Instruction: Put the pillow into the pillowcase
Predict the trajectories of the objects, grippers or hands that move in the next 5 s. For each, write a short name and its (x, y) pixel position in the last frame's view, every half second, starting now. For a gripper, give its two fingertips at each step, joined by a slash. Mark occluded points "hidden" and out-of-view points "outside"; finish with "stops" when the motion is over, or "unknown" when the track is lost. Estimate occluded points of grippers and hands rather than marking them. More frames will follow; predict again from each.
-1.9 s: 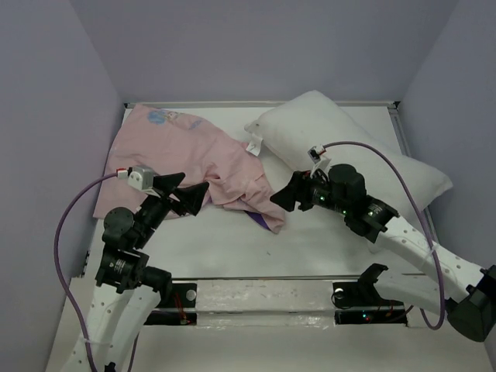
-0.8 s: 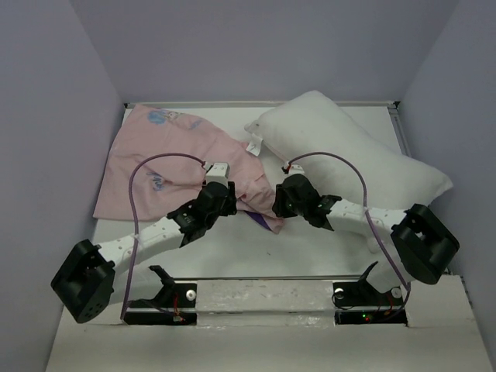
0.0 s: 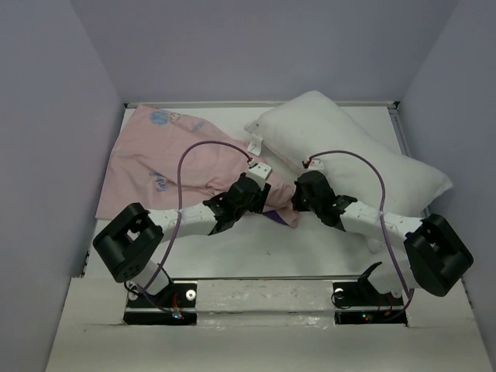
pink pillowcase: (184, 169) (184, 169) (188, 171) (194, 171) (196, 179) (198, 185) stops
robot's left gripper: (253, 191)/(264, 197) (246, 191)/(251, 193) (238, 164)/(238, 164) (232, 138)/(232, 138) (225, 139)/(225, 139) (220, 168)/(220, 168) (210, 167)/(210, 167) (217, 167)/(217, 167) (213, 168)/(213, 168) (188, 178)/(201, 177) (224, 180)/(244, 185)
robot's right gripper: (293, 198)/(293, 198) (293, 197)/(293, 197) (295, 195)/(295, 195) (307, 192)/(307, 192) (289, 210)/(309, 205) (260, 202)/(268, 199) (266, 224)/(282, 216) (241, 196)/(255, 186) (243, 171)/(243, 171) (252, 132)/(252, 132) (245, 153)/(245, 153)

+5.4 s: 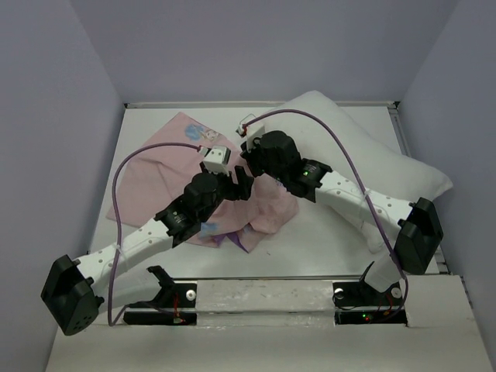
robot's left gripper: (231, 173)/(253, 177) (241, 170)/(241, 170) (231, 160)/(231, 160) (234, 143)/(234, 143) (249, 138)/(249, 138) (256, 139)/(256, 139) (239, 134)/(255, 140) (231, 151)/(251, 158) (241, 153)/(262, 160) (252, 146)/(252, 146) (247, 152)/(247, 152)
robot's right gripper: (244, 156)/(244, 156) (248, 154)/(248, 154) (252, 148)/(252, 148) (267, 149)/(288, 136) (264, 168)/(268, 164) (239, 173)/(249, 162) (246, 153)/(246, 153) (254, 149)/(254, 149) (253, 149)/(253, 149) (257, 149)/(257, 149) (290, 137)/(313, 131)

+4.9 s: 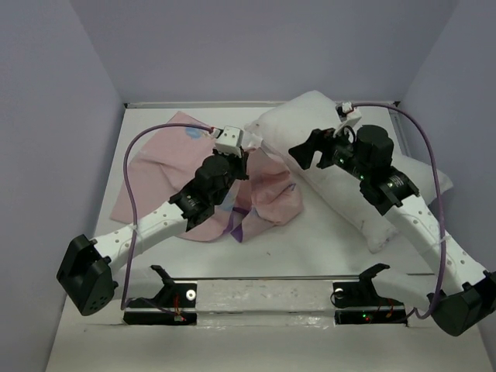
pink pillowcase: (204, 181) (204, 181) (204, 181) (203, 180) (202, 179) (199, 176) (197, 175) (196, 174) (197, 173) (195, 172) (191, 171)
white pillow: (351, 164) (351, 165) (352, 168) (348, 178) (342, 198) (341, 200) (341, 201) (341, 207) (341, 203) (336, 200) (333, 195)
robot's left gripper: (247, 152)/(247, 152) (247, 150)/(247, 150) (247, 149)/(247, 149) (238, 140)/(238, 140) (238, 134)/(238, 134) (232, 144)/(232, 144) (230, 144)/(230, 144) (231, 138)/(231, 138) (218, 144)/(218, 144) (234, 153)/(234, 153) (226, 173)/(226, 173)
robot's right gripper: (288, 150)/(308, 144) (284, 110)/(307, 102) (305, 116)/(305, 116) (314, 163)/(314, 163) (301, 192)/(301, 192) (296, 176)/(296, 176) (287, 188)/(287, 188) (284, 193)/(284, 193) (289, 187)/(289, 187) (277, 184)/(277, 184) (269, 160)/(269, 160)

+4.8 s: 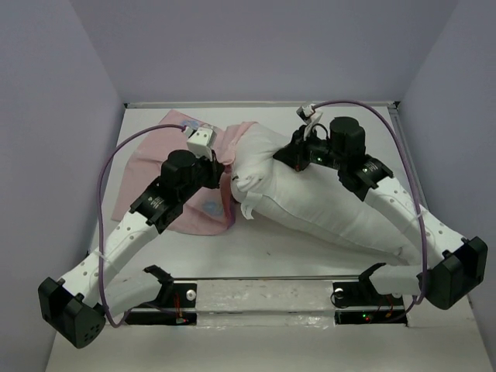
pink pillowcase: (190, 170) (194, 172) (198, 174) (197, 175) (195, 177) (196, 189) (198, 190) (205, 161) stops
white pillow: (333, 192) (340, 201) (348, 209) (338, 207) (328, 206) (328, 206) (333, 204) (339, 195) (343, 188) (348, 184) (347, 184)
robot's left gripper: (224, 167)/(224, 167) (213, 161)/(237, 166) (243, 164)/(264, 170) (263, 154)/(263, 154) (260, 156)/(260, 156) (263, 138)/(263, 138) (286, 153)/(286, 153) (230, 154)/(250, 158) (235, 181)/(240, 181) (264, 171)/(269, 172) (243, 168)/(254, 169)
robot's right gripper: (274, 153)/(274, 153) (276, 194)/(276, 194) (279, 195)/(279, 195) (278, 192)/(278, 192) (263, 170)/(263, 170) (273, 203)/(273, 203) (271, 167)/(271, 167) (274, 150)/(274, 150) (288, 141)/(288, 141) (298, 136)/(298, 136) (298, 138)/(298, 138)

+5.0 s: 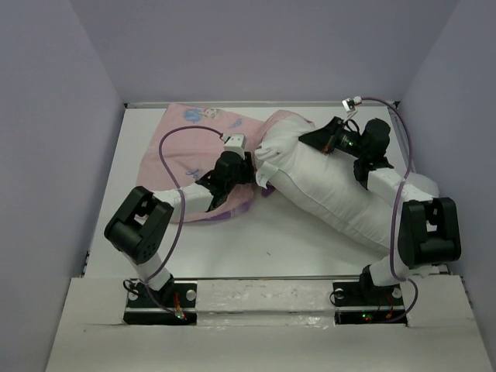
pink pillowcase: (207, 160) (206, 160) (206, 160) (206, 160) (206, 160) (201, 160) (201, 159) (201, 159) (201, 161) (202, 167) (203, 174)
white pillow: (347, 184) (346, 184) (346, 184) (346, 184) (346, 184) (346, 184) (345, 187) (344, 187) (343, 188) (343, 191) (343, 196)
robot's left gripper: (243, 168)/(254, 169) (247, 165)/(253, 165) (260, 172)/(266, 172) (255, 165)/(265, 164) (261, 158)/(261, 158) (254, 164)/(254, 164) (249, 134)/(249, 134) (261, 171)/(261, 171) (255, 187)/(255, 187) (273, 194)/(288, 200) (253, 146)/(264, 147)
robot's right gripper: (298, 138)/(298, 138) (298, 136)/(298, 136) (299, 136)/(299, 136) (299, 135)/(299, 135) (299, 134)/(299, 134) (292, 136)/(292, 136) (291, 139)/(291, 139) (279, 142)/(279, 142) (279, 139)/(279, 139) (267, 153)/(267, 153) (272, 166)/(272, 166)

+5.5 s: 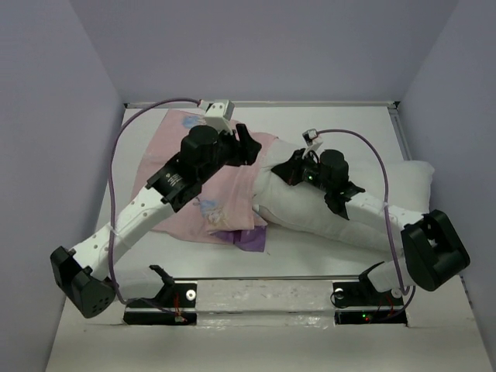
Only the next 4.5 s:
pink pillowcase: (203, 180) (205, 181) (204, 180) (205, 176) (210, 173) (221, 161) (220, 160) (220, 161) (217, 162) (213, 164)
white pillow: (343, 200) (346, 202) (346, 202) (345, 200) (343, 197) (351, 194) (352, 194) (353, 194) (351, 193) (346, 189)
robot's left gripper: (244, 144)/(262, 146) (258, 153)/(272, 156) (277, 150)/(277, 150) (290, 153)/(290, 153) (292, 155)/(292, 155) (267, 178)/(286, 181) (248, 207)/(265, 207) (258, 185)/(258, 185) (260, 188)/(260, 188) (264, 188)/(264, 188)
robot's right gripper: (272, 167)/(272, 167) (275, 174)/(275, 174) (273, 175)/(273, 175) (260, 174)/(260, 174) (272, 171)/(272, 171) (288, 139)/(288, 139) (293, 137)/(293, 137) (287, 148)/(305, 147) (265, 179)/(286, 167) (259, 163)/(259, 163)

